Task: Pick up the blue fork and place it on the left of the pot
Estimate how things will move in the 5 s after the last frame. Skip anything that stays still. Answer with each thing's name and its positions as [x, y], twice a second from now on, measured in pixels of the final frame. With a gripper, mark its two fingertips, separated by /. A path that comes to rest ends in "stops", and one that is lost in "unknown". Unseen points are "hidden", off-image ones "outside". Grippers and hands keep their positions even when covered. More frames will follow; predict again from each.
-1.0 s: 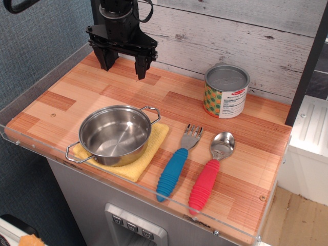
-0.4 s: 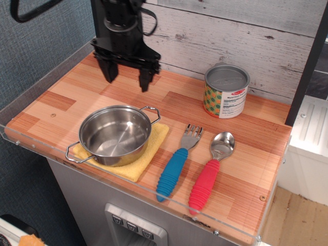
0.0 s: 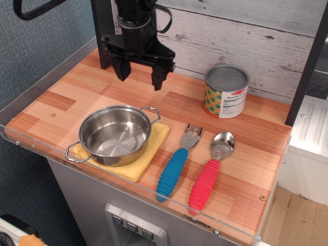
blue-handled fork: [179, 162] [179, 162] [179, 162] [179, 162] [179, 162] [179, 162] [179, 162] [179, 156] [180, 146] [155, 116] [115, 105]
black robot gripper: [123, 80]/[157, 90] [146, 99]/[183, 110] [163, 120]/[198, 134] [167, 138]/[201, 153] [166, 150]/[200, 166] [163, 156]/[197, 171] [166, 160]/[194, 173] [172, 154]/[190, 162] [174, 145]/[192, 151] [149, 117]/[166, 122] [109, 106]/[126, 111]

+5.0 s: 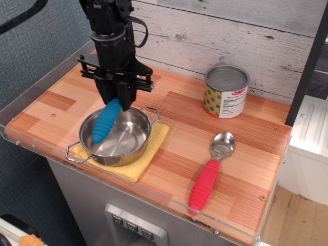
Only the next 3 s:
blue-handled fork: [115, 105] [96, 97] [82, 98] [80, 101] [77, 108] [76, 111] [75, 113]
black robot gripper: [109, 106]/[126, 111] [91, 97]/[107, 103] [77, 97]/[91, 104] [75, 100]/[88, 106] [72, 106]/[85, 113] [67, 108]/[86, 117] [61, 109]/[89, 121]

